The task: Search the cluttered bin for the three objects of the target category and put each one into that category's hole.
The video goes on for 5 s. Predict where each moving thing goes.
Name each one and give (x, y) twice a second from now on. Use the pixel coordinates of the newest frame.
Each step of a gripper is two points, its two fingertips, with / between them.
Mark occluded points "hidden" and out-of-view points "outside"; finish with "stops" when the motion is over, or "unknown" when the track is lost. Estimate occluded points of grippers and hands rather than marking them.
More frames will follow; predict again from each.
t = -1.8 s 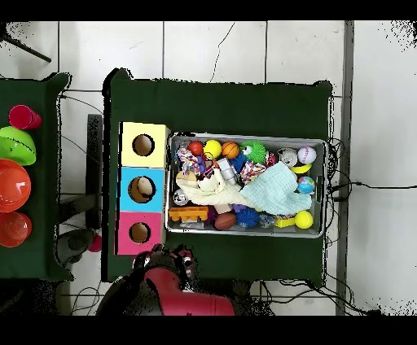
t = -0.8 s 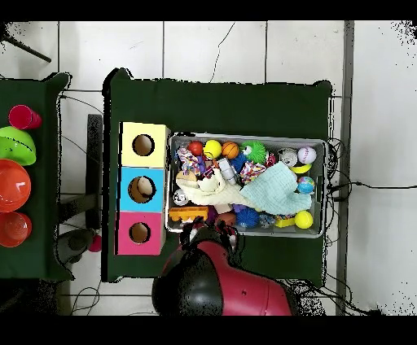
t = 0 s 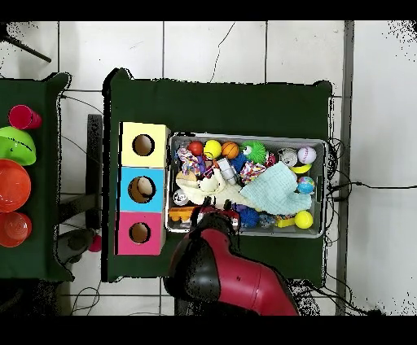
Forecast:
gripper: (217, 198)/(232, 200) (205, 204)/(219, 205) (203, 211)/(216, 212) (203, 209)/(216, 210) (194, 207)/(207, 207) (191, 187)/(204, 188) (196, 170)/(209, 171) (201, 159)/(215, 160) (195, 154)/(209, 155) (189, 155)/(203, 156) (193, 150)/(206, 151)

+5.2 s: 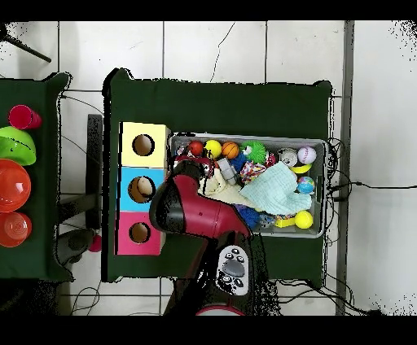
gripper: (194, 147)/(208, 148) (197, 145)/(210, 147) (192, 145)/(205, 146) (190, 140)/(204, 141) (202, 141)/(216, 141) (205, 144)/(219, 145) (193, 144)/(206, 144) (186, 146)/(198, 146) (179, 151)/(192, 151) (176, 156)/(188, 155) (174, 157)/(186, 156)

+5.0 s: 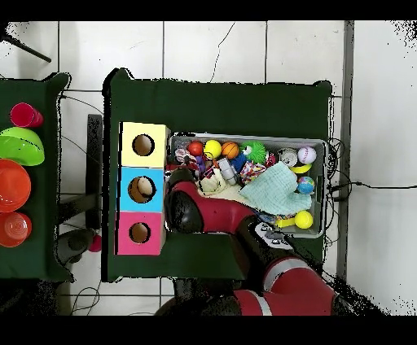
gripper: (174, 157)/(186, 156) (175, 158)/(187, 157) (177, 153)/(190, 152) (181, 151)/(194, 150) (184, 148)/(197, 147) (188, 147)/(201, 147) (184, 146)/(197, 145) stops

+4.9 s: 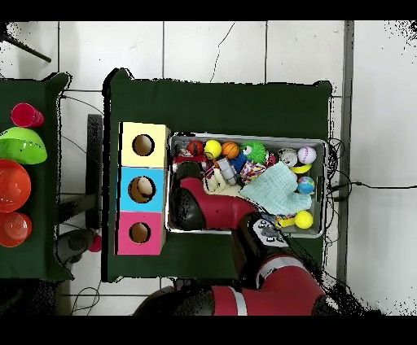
green plastic bowl: (22, 146) (13, 144) (5, 144) (1, 146) hidden hidden hidden hidden hidden hidden hidden
gripper: (183, 145)/(195, 144) (181, 144)/(194, 143) (181, 141)/(194, 140) (178, 133)/(191, 132) (178, 131)/(191, 130) (178, 134)/(191, 132) (179, 135)/(192, 134) (183, 139)/(195, 137) (185, 139)/(197, 138) stops

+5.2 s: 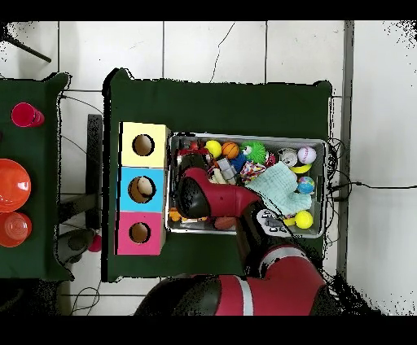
gripper: (187, 140)/(199, 139) (185, 141)/(197, 141) (179, 142)/(191, 142) (176, 142)/(188, 142) (185, 143)/(185, 143) (179, 145)/(180, 145) (174, 148)/(187, 146) (177, 147)/(189, 146) (181, 146)/(193, 145) stops

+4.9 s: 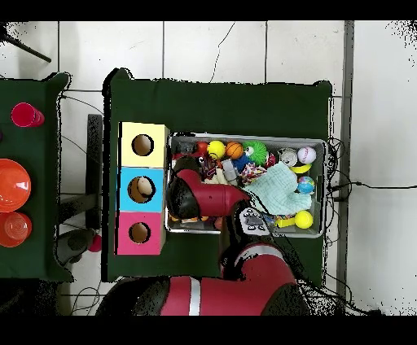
red ball: (201, 148) (201, 148) (205, 148) (207, 148) (207, 148) (208, 148) (208, 148) (208, 148) (198, 149) (190, 148) (190, 148)
gripper: (184, 146)/(196, 144) (184, 146)/(196, 144) (192, 147)/(197, 147) (192, 147)/(197, 147) (193, 147)/(196, 147) (188, 148)/(199, 146) (187, 148)/(199, 146) (187, 152)/(198, 150) (188, 159)/(199, 157) (188, 161)/(200, 159) (193, 160)/(200, 160)

